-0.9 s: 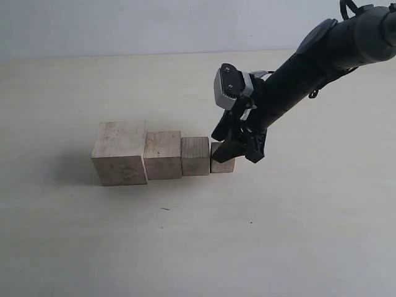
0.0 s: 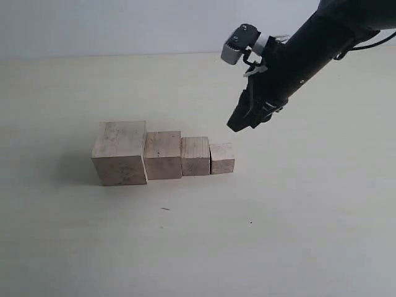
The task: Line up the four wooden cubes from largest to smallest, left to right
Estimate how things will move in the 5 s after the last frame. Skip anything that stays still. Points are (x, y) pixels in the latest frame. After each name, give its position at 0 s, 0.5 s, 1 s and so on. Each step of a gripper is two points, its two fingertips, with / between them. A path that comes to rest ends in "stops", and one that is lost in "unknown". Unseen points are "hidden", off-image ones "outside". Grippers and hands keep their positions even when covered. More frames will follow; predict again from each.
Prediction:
robot's right gripper: (231, 129)/(237, 118) (249, 147)/(250, 147) (243, 159)/(243, 159) (237, 159)/(237, 159) (231, 159)/(232, 159) (248, 87)/(248, 87) (261, 2)/(262, 2) outside outside outside outside

